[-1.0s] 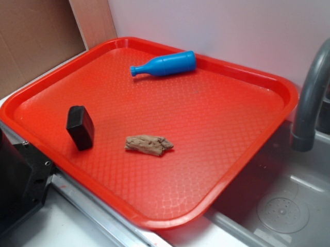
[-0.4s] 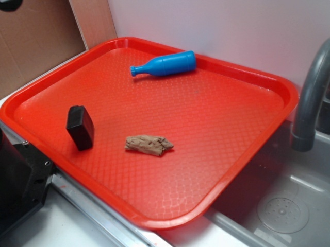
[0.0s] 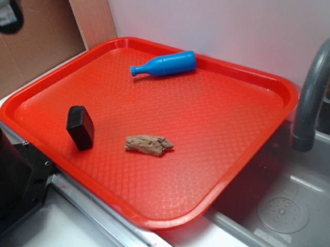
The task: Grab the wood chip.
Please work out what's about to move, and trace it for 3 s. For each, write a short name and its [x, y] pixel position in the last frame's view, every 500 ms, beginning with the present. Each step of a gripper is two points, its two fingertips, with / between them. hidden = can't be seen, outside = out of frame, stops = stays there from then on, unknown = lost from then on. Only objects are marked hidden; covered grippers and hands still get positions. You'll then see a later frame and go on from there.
brown wood chip: [148, 145] [148, 145] [148, 145] [148, 145] [148, 145] [151, 143] [131, 107]
robot's right gripper: [21, 10]/[27, 25] [78, 42]/[66, 63] [123, 81]/[108, 109] [145, 117]/[130, 147] [153, 133]/[141, 159] [153, 140]/[144, 157] [125, 101]/[124, 115]

